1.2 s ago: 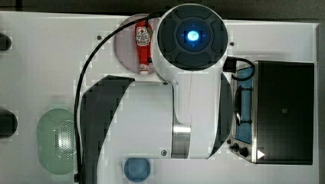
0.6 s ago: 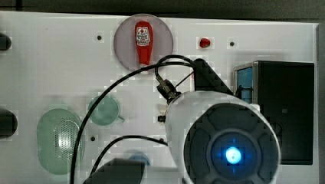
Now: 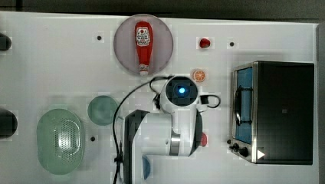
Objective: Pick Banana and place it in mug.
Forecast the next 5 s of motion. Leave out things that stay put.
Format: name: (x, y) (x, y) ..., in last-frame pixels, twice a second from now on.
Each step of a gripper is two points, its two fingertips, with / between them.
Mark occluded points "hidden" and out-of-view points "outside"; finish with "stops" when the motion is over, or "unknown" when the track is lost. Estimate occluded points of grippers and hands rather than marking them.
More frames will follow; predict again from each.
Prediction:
gripper: (182, 119)/(163, 104) (179, 119)/(159, 114) (181, 110)/(161, 107) (177, 109)/(166, 107) (176, 107)/(167, 105) (174, 114)/(163, 112) (138, 111)/(126, 108) (106, 127)/(94, 122) (103, 125)/(91, 119) (110, 127)/(89, 116) (120, 119)/(99, 106)

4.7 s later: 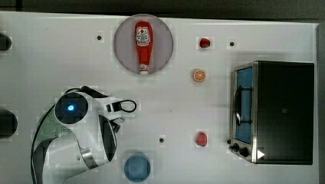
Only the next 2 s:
gripper: (112, 126)/(91, 115) (134, 108)/(113, 92) (202, 110)/(182, 81) (214, 125)/(193, 93) (201, 121)/(177, 91)

